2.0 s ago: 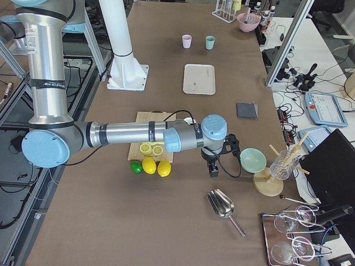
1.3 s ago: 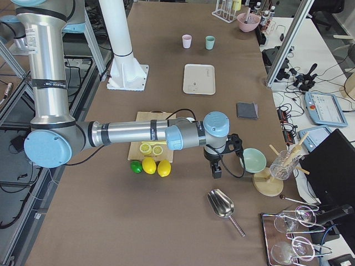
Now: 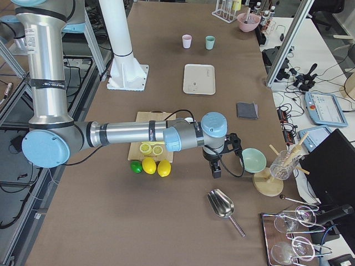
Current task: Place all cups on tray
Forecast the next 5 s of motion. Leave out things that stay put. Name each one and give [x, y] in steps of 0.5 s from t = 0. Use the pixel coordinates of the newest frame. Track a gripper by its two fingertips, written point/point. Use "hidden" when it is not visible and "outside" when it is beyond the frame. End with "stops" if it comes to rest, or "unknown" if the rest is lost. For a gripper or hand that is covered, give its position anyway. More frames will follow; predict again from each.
cream cup: [190, 125] hidden hidden hidden hidden [192, 115] [193, 100] [193, 88] [192, 86] [192, 85] hidden
robot's left gripper: outside outside outside/[204, 4] [203, 6]/[203, 11] [203, 7]/[203, 12] [200, 15]/[200, 20] [192, 26]/[192, 31] [189, 31]/[188, 35] [188, 34]/[188, 34] [193, 40]/[193, 41] [196, 51]/[196, 52]
robot's right gripper: [209, 156]/[214, 174] [204, 149]/[210, 166] [199, 135]/[203, 151] [191, 124]/[194, 137] [188, 125]/[191, 135] [192, 120]/[193, 121] [195, 101]/[195, 101] [194, 89]/[194, 89] [194, 88]/[194, 88] [193, 87]/[193, 88] [193, 81]/[194, 89]

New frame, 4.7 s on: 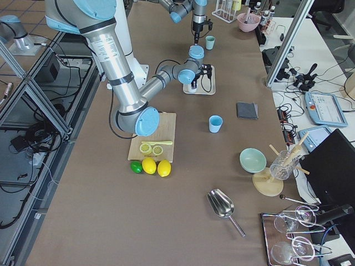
blue cup: [215, 124] [215, 124] [215, 124] [215, 124] [215, 124] [212, 109] [208, 94] [205, 82] stops
robot's left gripper: [195, 46]/[195, 46] [197, 55]/[197, 55] [195, 57]/[195, 58] [196, 52]/[196, 58] [198, 48]/[198, 54] [207, 30]/[206, 36] [212, 22]/[210, 29] [212, 27]/[211, 33] [210, 31]/[209, 36] [209, 36]/[209, 37] [210, 42]/[210, 42]
robot's right gripper: [193, 85]/[193, 88] [197, 80]/[198, 91] [211, 98]/[212, 111] [216, 115]/[218, 126] [215, 125]/[216, 130] [217, 118]/[218, 119] [213, 93]/[213, 93] [204, 84]/[204, 84] [204, 80]/[204, 84] [209, 73]/[209, 85] [215, 78]/[215, 90]

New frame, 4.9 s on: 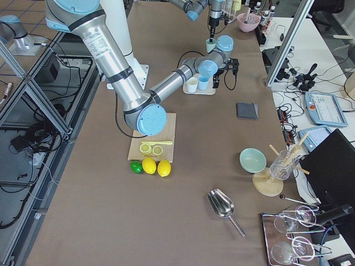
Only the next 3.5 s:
green cup: [211, 45] [209, 55] [207, 64] stops
robot's left gripper: [210, 39]/[210, 39] [208, 52]/[208, 52] [206, 60]/[206, 60] [209, 51]/[210, 55] [211, 27]/[210, 33] [215, 3]/[212, 10] outside outside
robot's right gripper: [214, 75]/[214, 87] [215, 88]/[215, 101] [212, 96]/[213, 109] [212, 98]/[213, 111] [212, 107]/[215, 121] [210, 125]/[214, 139] [207, 141]/[212, 157] [206, 150]/[210, 166]

